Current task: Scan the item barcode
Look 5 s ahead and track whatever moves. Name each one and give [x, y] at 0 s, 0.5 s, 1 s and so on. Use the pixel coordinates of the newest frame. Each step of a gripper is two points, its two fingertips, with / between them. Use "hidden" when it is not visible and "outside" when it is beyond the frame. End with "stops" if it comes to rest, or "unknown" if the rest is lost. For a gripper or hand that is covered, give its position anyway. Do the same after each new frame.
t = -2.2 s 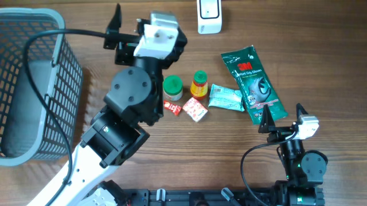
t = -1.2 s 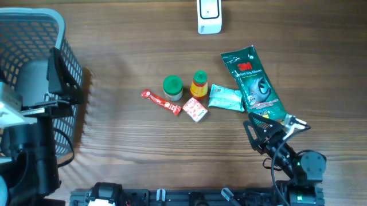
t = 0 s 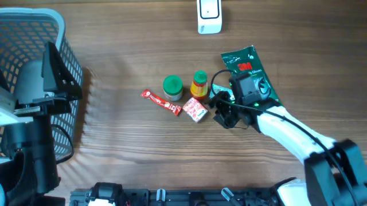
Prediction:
small red and white packet: [195, 109] [195, 109] [194, 110] [190, 109] [186, 116] [184, 125] [185, 127] [206, 85] [231, 46] [244, 24] [229, 14]
robot's left gripper: outside/[50, 41] outside/[52, 42] outside/[51, 43] outside/[38, 63] outside/[41, 63] [28, 59]/[83, 60] [25, 63]/[81, 65] [26, 63]/[82, 65] [25, 63]/[81, 65] [36, 67]/[89, 68] [45, 71]/[95, 73]
robot's right gripper: [205, 104]/[214, 117] [198, 104]/[209, 116] [198, 112]/[202, 116] [195, 113]/[196, 114] [193, 120]/[193, 121] [191, 129]/[192, 130] [192, 130]/[192, 131] [214, 87]/[214, 87] [243, 48]/[244, 48] [250, 30]/[250, 30] [223, 4]/[224, 4]

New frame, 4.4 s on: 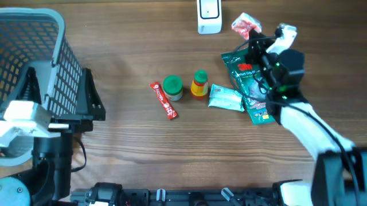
small red and white packet: [247, 26] [232, 16] [217, 7] [234, 1] [297, 1] hidden hidden hidden hidden hidden hidden
robot's left gripper: [33, 65]/[86, 67] [43, 70]/[94, 71] [45, 71]/[95, 73] [57, 75]/[106, 82] [78, 101]/[117, 104] [89, 104]/[125, 105] [93, 105]/[127, 106] [96, 117]/[130, 121] [99, 118]/[133, 121] stops
robot's right gripper: [252, 31]/[253, 32] [229, 10]/[230, 10] [216, 3]/[217, 3] [225, 2]/[226, 2] [309, 6]/[310, 6] [354, 36]/[355, 36] outside outside outside outside [309, 44]/[326, 64]

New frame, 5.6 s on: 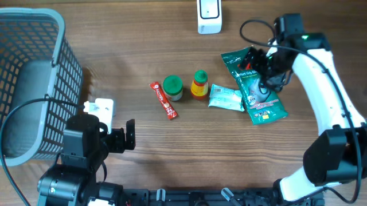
light teal wipes pack: [227, 98] [228, 97] [229, 97] [231, 98] [239, 98] [240, 98] [231, 98] [234, 70] [232, 30] [223, 16] [213, 2]
green 3M gloves package: [254, 85] [256, 83] [257, 81] [259, 80] stops
robot's right gripper: [238, 70]/[260, 87] [229, 98]/[238, 114] [232, 97]/[235, 106] [234, 98]/[235, 99] [246, 99]/[248, 100] [246, 99]/[248, 99] [240, 99]/[241, 99] [243, 72]/[244, 71] [245, 24]/[246, 23] [234, 10]/[235, 9] outside

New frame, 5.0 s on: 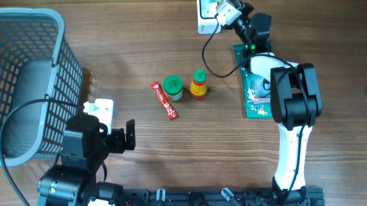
light teal wipes pack: [213, 2] hidden [209, 2] hidden hidden hidden [366, 65] hidden [366, 69] stops
robot's right gripper: outside outside [213, 5]/[214, 4] [214, 3]/[215, 2] outside [349, 16]/[351, 16] outside outside outside [263, 36]/[286, 47] [232, 66]/[260, 65]

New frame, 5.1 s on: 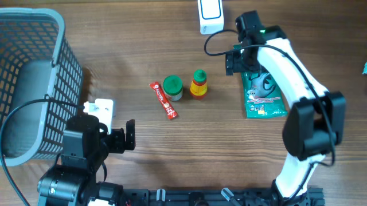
green 3M gloves package: [259, 79] [262, 79] [265, 80] [251, 82] [233, 84] [221, 88] [221, 91] [221, 93] [223, 95] [224, 95] [225, 97]
robot's right gripper: [232, 72]/[259, 70] [239, 82]/[265, 79] [246, 81]/[258, 80] [254, 84]/[254, 84] [230, 84]/[230, 85] [220, 86]/[221, 87] [223, 82]/[223, 82] [222, 89]/[222, 89] [226, 92]/[228, 93] [224, 92]/[232, 96] [223, 93]/[234, 98]

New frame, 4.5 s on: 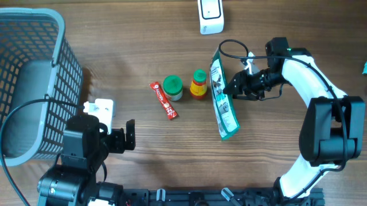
green 3M gloves package: [224, 95] [225, 97] [224, 97] [222, 96] [227, 96] [236, 91] [243, 82] [248, 78] [250, 79] [251, 81] [261, 70]
robot's right gripper: [224, 92]/[232, 96] [223, 93]/[234, 98] [212, 97]/[224, 102] [212, 100]/[223, 101] [224, 100]/[224, 100] [233, 94]/[234, 94] [240, 88]/[240, 88] [245, 101]/[245, 101] [244, 106]/[244, 106] [240, 107]/[240, 107] [248, 85]/[248, 85]

